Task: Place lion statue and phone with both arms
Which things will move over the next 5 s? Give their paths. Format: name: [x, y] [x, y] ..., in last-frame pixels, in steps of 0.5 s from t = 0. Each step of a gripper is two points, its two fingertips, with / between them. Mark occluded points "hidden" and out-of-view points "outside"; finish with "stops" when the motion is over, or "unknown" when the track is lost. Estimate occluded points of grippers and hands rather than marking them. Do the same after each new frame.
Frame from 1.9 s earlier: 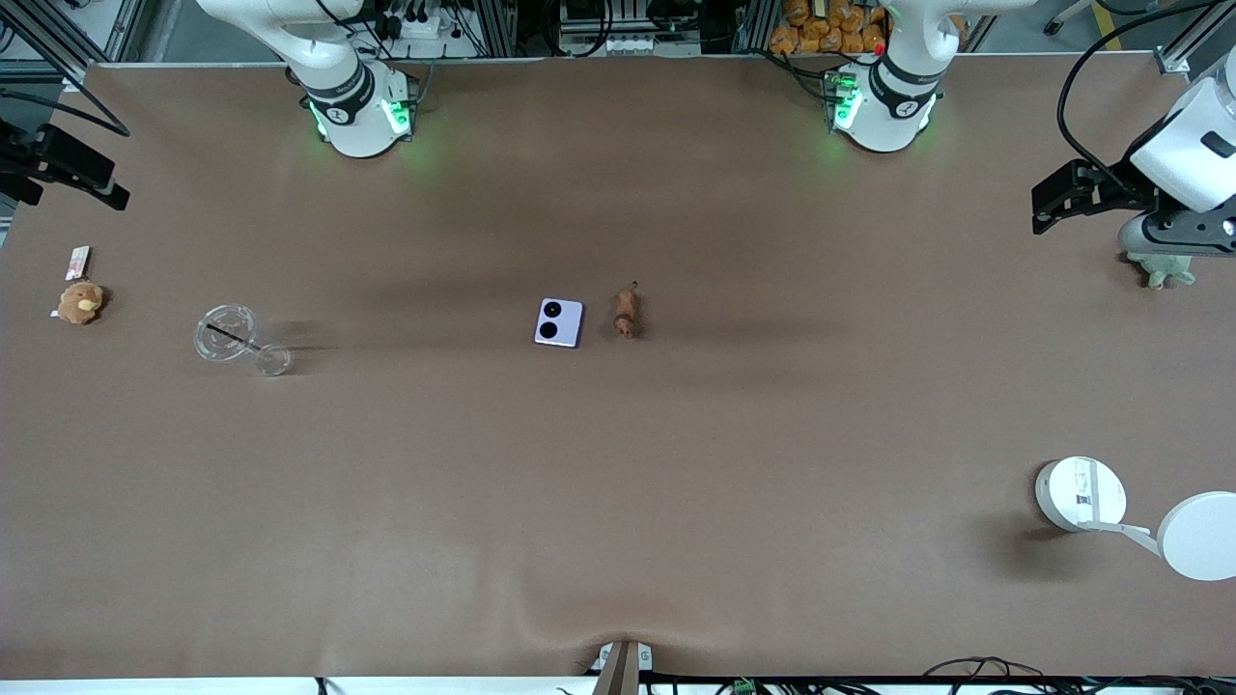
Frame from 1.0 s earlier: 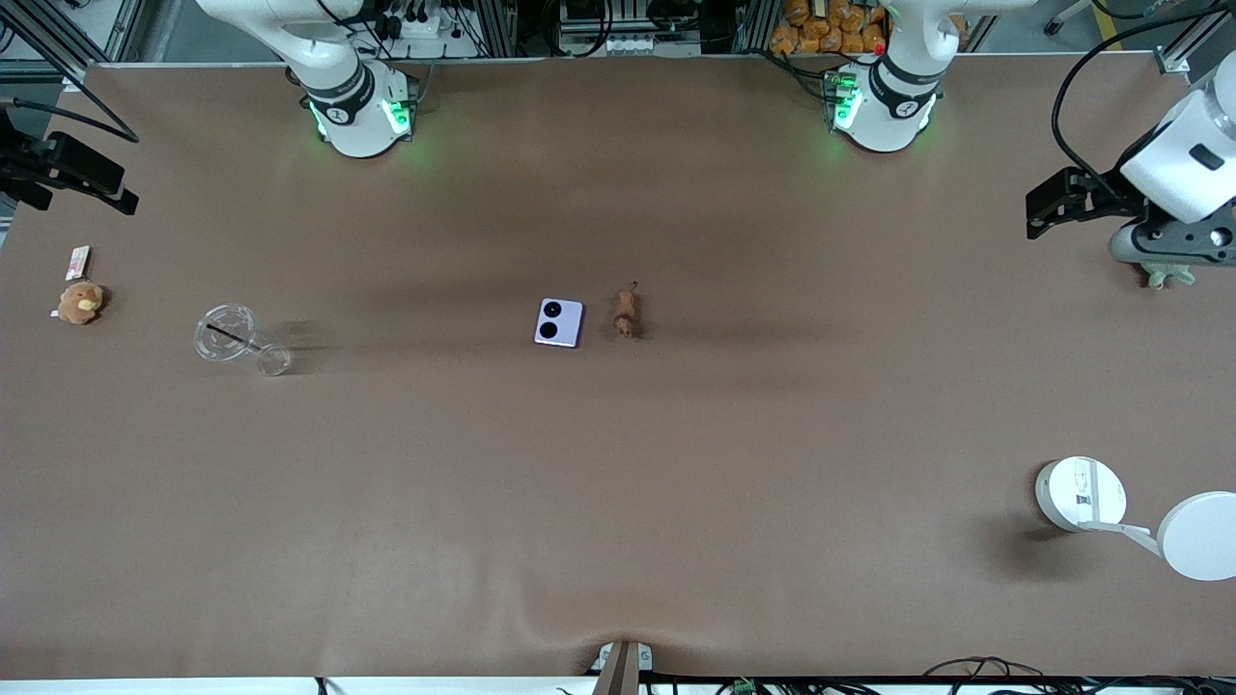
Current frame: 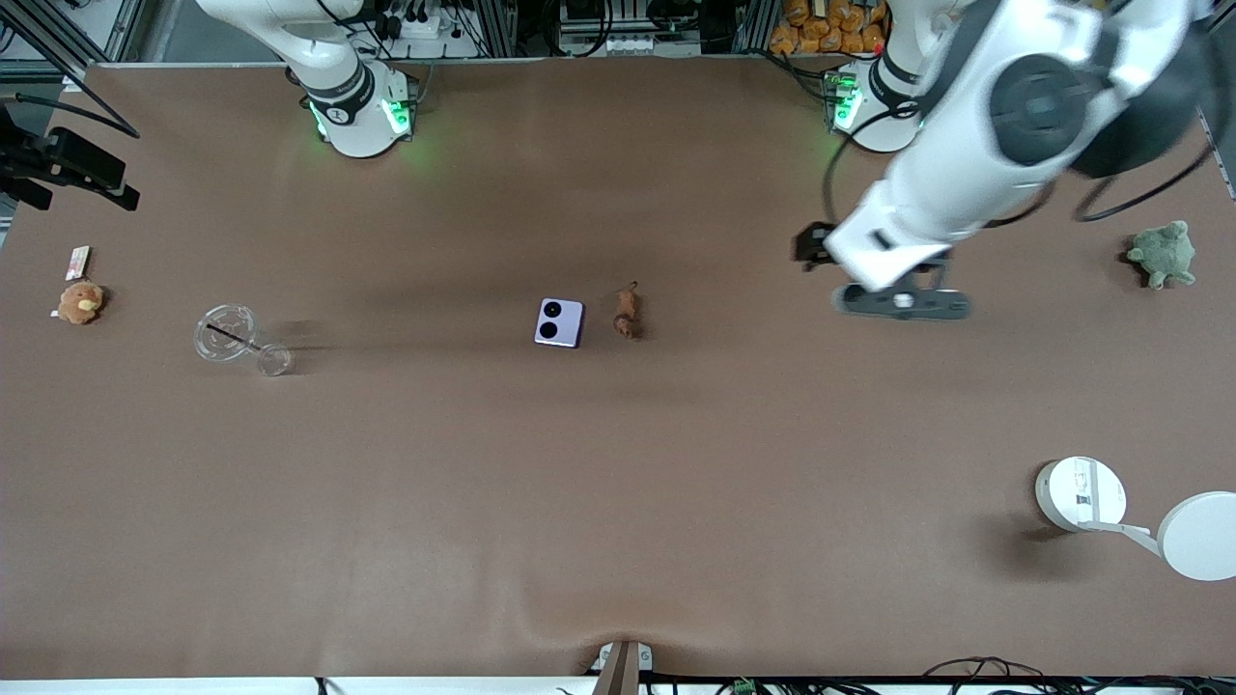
brown lion statue: [626, 311] [626, 311] hidden hidden hidden hidden hidden hidden [938, 414] [975, 429] [1011, 444]
robot's left gripper: [809, 267]/[880, 272] [681, 285]/[744, 287] [623, 302]/[678, 299] [599, 315]/[649, 312] [598, 318]/[646, 314] [606, 320]/[639, 316] [623, 341]/[644, 337] [783, 394]/[803, 382] [934, 432]/[953, 419] [980, 453]/[1004, 449] [1002, 453]/[1026, 453]
robot's right gripper: [54, 203]/[134, 203] [55, 203]/[136, 202] [57, 204]/[138, 204] [55, 204]/[135, 204] [69, 218]/[147, 218] [94, 231]/[170, 230] [135, 257]/[208, 254] [244, 272]/[308, 272] [367, 306]/[429, 311] [454, 318]/[512, 317] [502, 329]/[555, 326]

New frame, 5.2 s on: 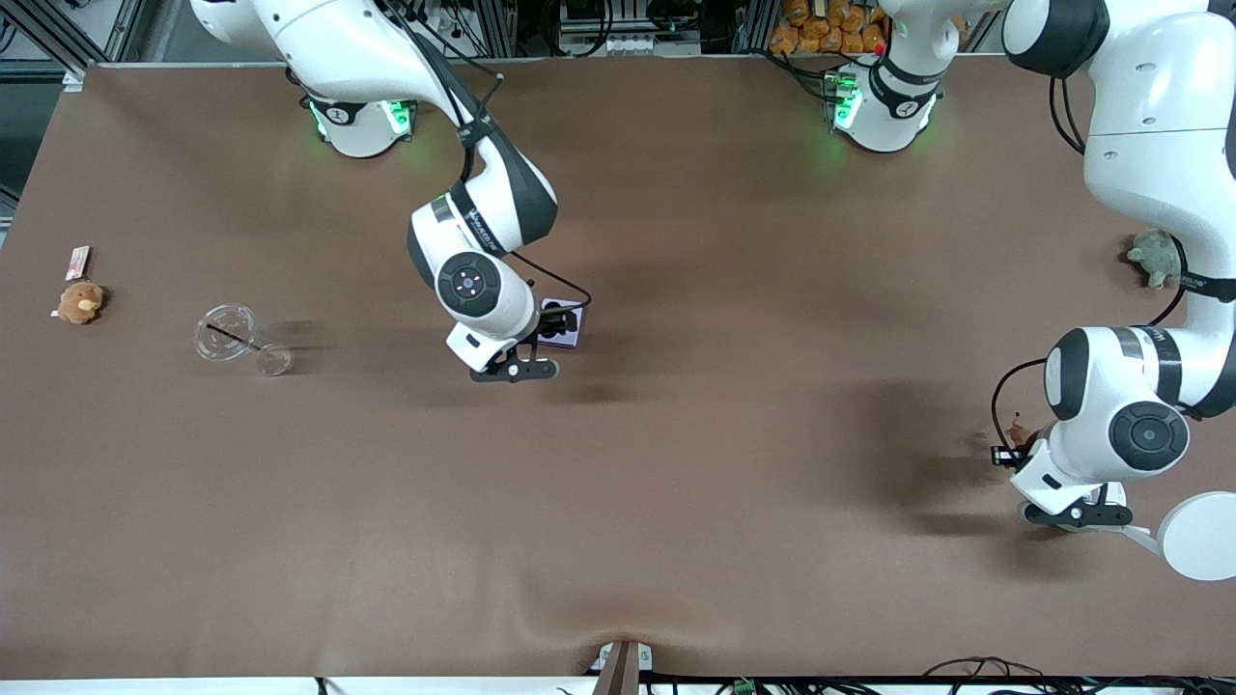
brown lion statue: [1026, 450] [1014, 481] [1005, 492] stops
lavender flip phone: [558, 322] [558, 322] [558, 322] [558, 322] [558, 322] [558, 322] [515, 347] [445, 364] [374, 367] [340, 367] [343, 363]
robot's left gripper: [1010, 465]/[1033, 464] [1000, 499]/[1024, 499] [989, 502]/[1012, 502] [989, 502]/[1011, 502] [973, 503]/[1025, 503] [979, 508]/[1039, 508] [1003, 480]/[1069, 479] [1015, 405]/[1088, 402] [1011, 301]/[1089, 298] [1033, 237]/[1114, 240] [1051, 219]/[1134, 223]
robot's right gripper: [510, 332]/[562, 329] [523, 330]/[573, 327] [532, 327]/[580, 327] [534, 327]/[582, 328] [536, 327]/[583, 327] [539, 327]/[580, 328] [503, 349]/[545, 353] [419, 368]/[462, 374] [353, 369]/[397, 373] [317, 372]/[358, 374] [324, 368]/[365, 369]

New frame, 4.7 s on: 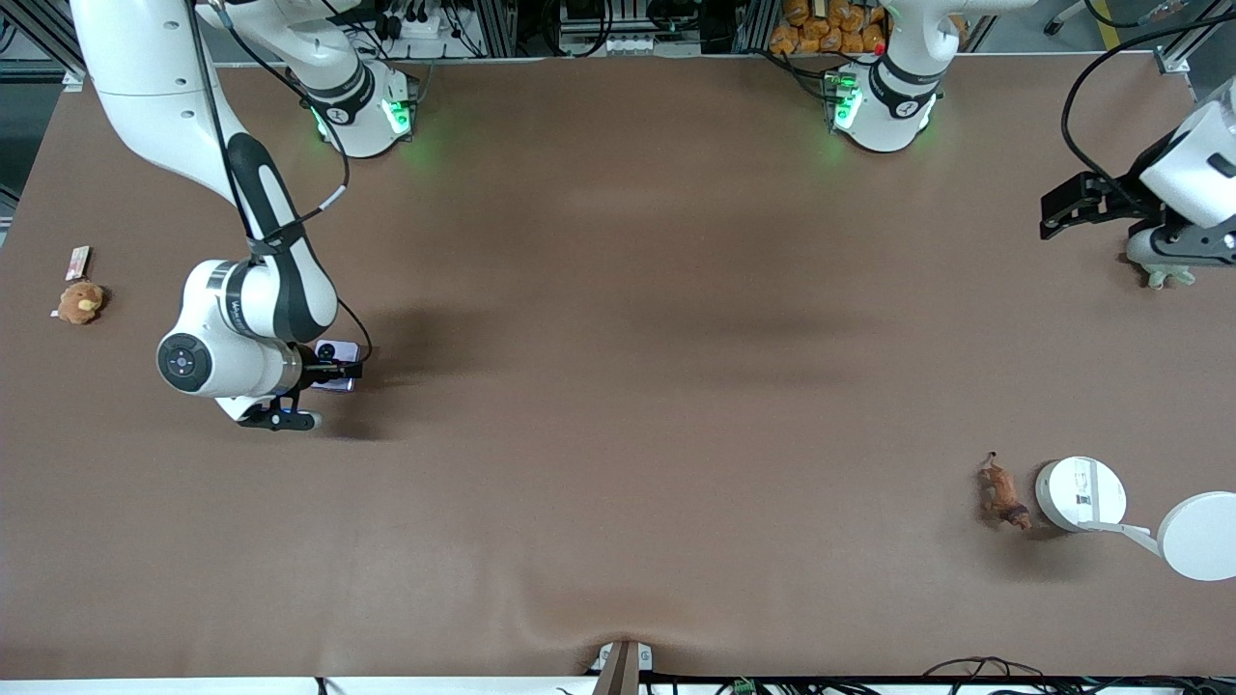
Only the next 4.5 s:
robot's left gripper: [1044, 235]/[1126, 239] [1058, 213]/[1142, 217] [1065, 225]/[1152, 229] [1068, 233]/[1155, 236] [1080, 234]/[1167, 236] [1078, 234]/[1164, 235] [1072, 228]/[1157, 229] stops
robot's right gripper: [314, 368]/[356, 370] [330, 365]/[371, 365] [328, 362]/[374, 363] [323, 357]/[371, 357] [280, 375]/[336, 372] [202, 394]/[268, 388] [103, 341]/[173, 334] [33, 220]/[112, 223] [93, 188]/[167, 194] [69, 183]/[144, 190]

